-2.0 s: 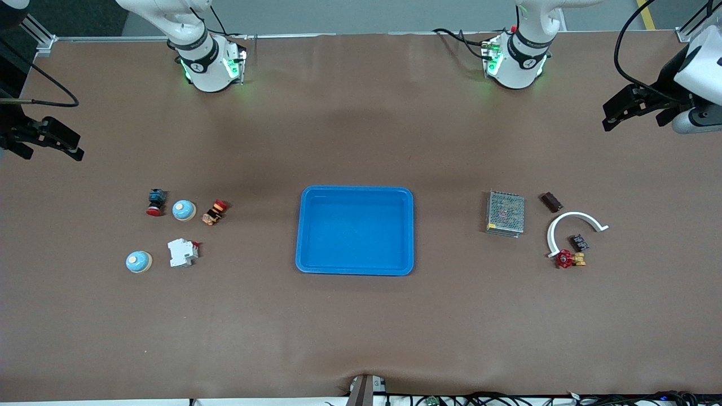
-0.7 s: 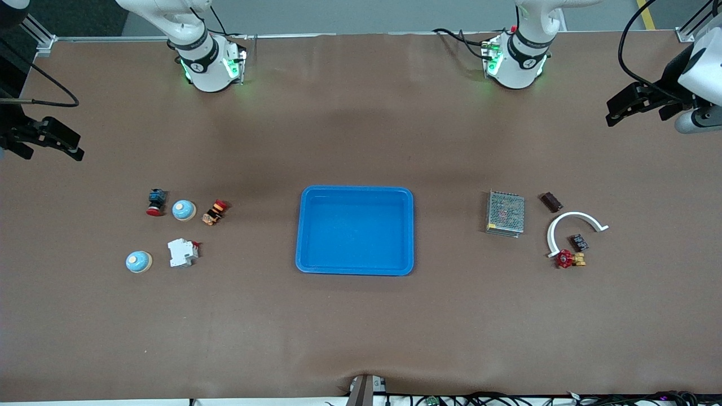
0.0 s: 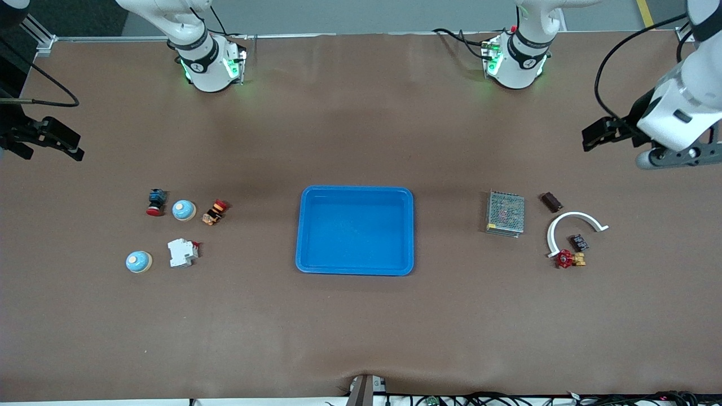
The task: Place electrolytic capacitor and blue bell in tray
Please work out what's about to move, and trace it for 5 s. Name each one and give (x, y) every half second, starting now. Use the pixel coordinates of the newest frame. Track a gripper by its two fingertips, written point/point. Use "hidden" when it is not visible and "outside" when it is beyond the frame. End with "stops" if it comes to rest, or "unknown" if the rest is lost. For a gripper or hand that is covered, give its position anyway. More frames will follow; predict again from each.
black electrolytic capacitor: (579, 242) (579, 242) (579, 242) (579, 242) (579, 242) (579, 242) (579, 242) (579, 242) (579, 242) (570, 243) (557, 243)
robot's left gripper: (586, 147)/(631, 143) (577, 175)/(616, 170) (571, 197)/(603, 185) (573, 212)/(598, 199) (570, 231)/(591, 219) (576, 236)/(596, 225) (576, 238)/(596, 228) (572, 243)/(589, 234) (572, 241)/(581, 237) (573, 246)/(582, 241) (547, 244)/(556, 238)
robot's right gripper: (34, 156)/(81, 157) (40, 163)/(88, 159) (62, 202)/(105, 184) (77, 236)/(112, 211) (99, 251)/(126, 224) (114, 264)/(136, 238) (122, 273)/(142, 247) (128, 275)/(148, 250) (130, 269)/(149, 245) stops

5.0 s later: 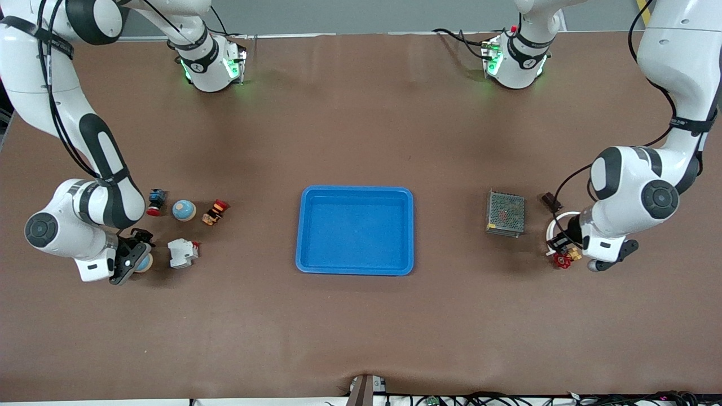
light blue bell: (139, 262) (141, 261) (142, 261) (142, 264) (144, 254) (179, 229) (235, 218) (277, 212) (305, 211) (324, 209) (329, 210)
black electrolytic capacitor: (560, 244) (518, 239) (460, 232) (416, 229) (392, 226) (387, 224) stops
robot's left gripper: (550, 245)/(558, 239) (509, 238)/(517, 232) (453, 233)/(460, 225) (411, 227)/(418, 219) (388, 223)/(394, 214) (385, 220)/(390, 212) (381, 223)/(388, 211) (380, 242)/(394, 216) (422, 252)/(440, 225) (484, 246)/(509, 221) (539, 243)/(566, 220)
robot's right gripper: (131, 270)/(151, 246) (133, 270)/(150, 249) (134, 269)/(148, 252) (134, 273)/(147, 255) (136, 261)/(152, 244) (171, 235)/(192, 223) (224, 217)/(247, 213) (274, 208)/(297, 208) (305, 206)/(327, 207) (315, 205)/(336, 206) (319, 208)/(339, 209)

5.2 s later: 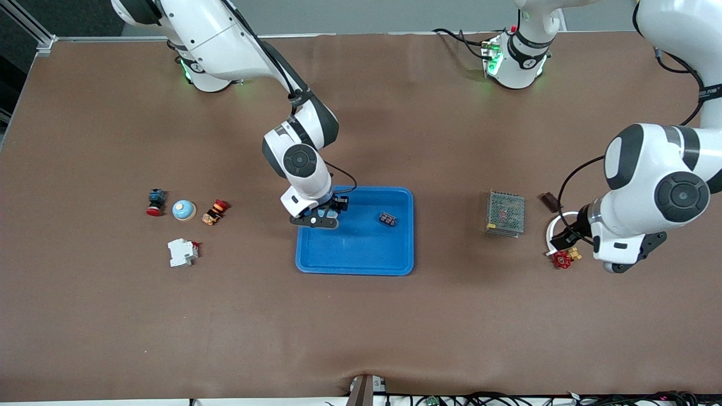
dark brown electrolytic capacitor: (552, 202) (552, 202) (552, 202) (552, 202) (552, 202) (552, 203) (552, 206) (553, 209) (548, 220) (526, 225) (488, 230)
robot's left gripper: (556, 240)/(584, 218) (571, 225)/(600, 206) (574, 220)/(602, 201) (552, 211)/(578, 194) (537, 210)/(561, 196) (538, 209)/(559, 196) (543, 205)/(555, 197) (546, 209)/(553, 204) (542, 221)/(551, 216) (523, 225)/(532, 219) (480, 229)/(487, 222)
robot's right gripper: (319, 209)/(339, 210) (320, 210)/(339, 211) (319, 210)/(340, 212) (315, 209)/(343, 212) (311, 201)/(341, 203) (280, 203)/(313, 201) (224, 209)/(259, 197) (176, 223)/(207, 203) (154, 233)/(181, 209) (155, 234)/(179, 211) (167, 224)/(189, 202)

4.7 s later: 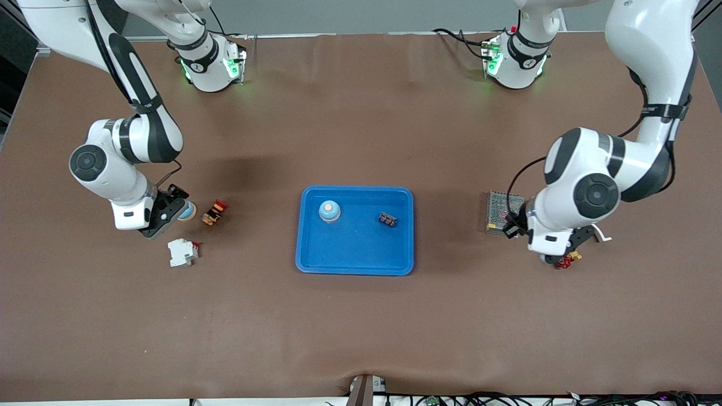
dark brown electrolytic capacitor: (516, 227) (472, 232) (429, 238) (404, 242) (394, 244) stops
robot's left gripper: (509, 226)/(518, 220) (461, 233)/(468, 225) (420, 238)/(425, 229) (395, 243)/(399, 234) (388, 247)/(392, 238) (385, 248)/(388, 240) (381, 260)/(390, 238) (393, 268)/(408, 241) (430, 255)/(457, 233) (512, 233)/(550, 219) (564, 199)/(608, 189)
robot's right gripper: (162, 229)/(185, 207) (169, 223)/(191, 201) (166, 224)/(187, 202) (169, 226)/(190, 204) (172, 227)/(192, 205) (171, 227)/(192, 205) (174, 224)/(189, 209) (174, 225)/(189, 209) (174, 227)/(188, 213) (162, 224)/(178, 209) (181, 222)/(201, 210)

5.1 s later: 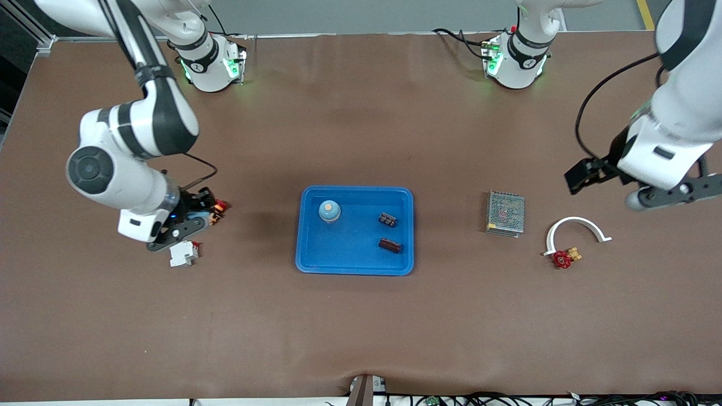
light blue bell: (200, 218) (262, 214) (314, 245) (319, 249) (323, 241) (325, 237) stops
robot's left gripper: (574, 189)/(621, 180) (609, 143)/(662, 137) (612, 132)/(663, 127) (615, 136)/(665, 131) (616, 134)/(666, 131) (612, 135)/(662, 132) (611, 137)/(660, 135) (618, 134)/(668, 130) stops
robot's right gripper: (192, 220)/(214, 209) (252, 219)/(275, 214) (302, 248)/(323, 247) (309, 253)/(329, 252) (311, 244)/(331, 242) (315, 241)/(334, 239) (316, 240)/(335, 238) (308, 240)/(337, 236) (295, 210)/(328, 205) (255, 160)/(294, 153) (178, 121)/(221, 114)

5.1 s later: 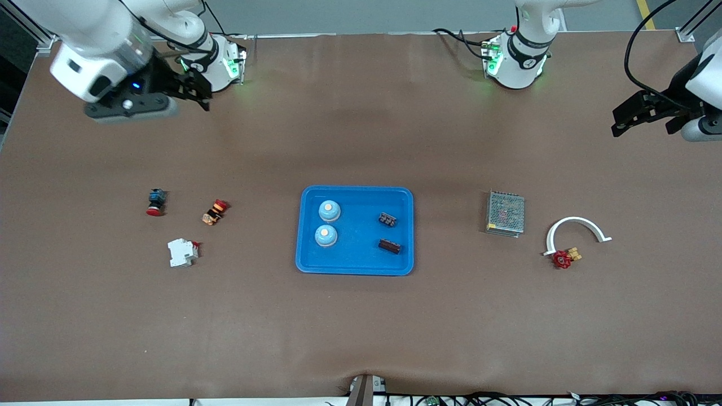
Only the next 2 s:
robot's right gripper: (161, 112)/(205, 107) (77, 111)/(123, 109) (27, 127)/(73, 130) (38, 162)/(82, 165) (37, 179)/(81, 182)

